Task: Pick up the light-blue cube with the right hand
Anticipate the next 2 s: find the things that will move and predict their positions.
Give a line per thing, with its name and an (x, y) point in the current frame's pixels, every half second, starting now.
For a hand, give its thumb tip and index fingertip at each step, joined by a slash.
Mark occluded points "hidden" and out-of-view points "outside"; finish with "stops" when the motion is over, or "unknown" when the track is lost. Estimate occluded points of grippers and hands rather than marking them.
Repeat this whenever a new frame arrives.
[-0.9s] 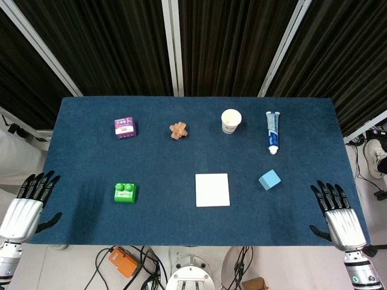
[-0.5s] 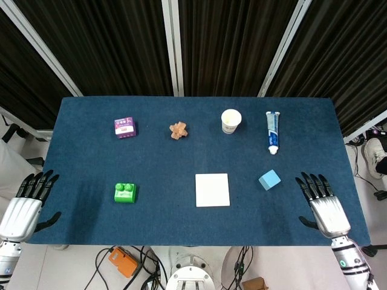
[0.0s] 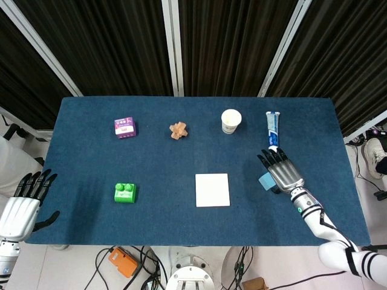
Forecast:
light-blue cube: (270, 180) (265, 176) (235, 167) (217, 161) (217, 161)
right robot hand: (270, 187)/(258, 156) (266, 184)/(261, 166) (236, 175)/(230, 156) (218, 171)/(209, 147) (219, 171)/(206, 141)

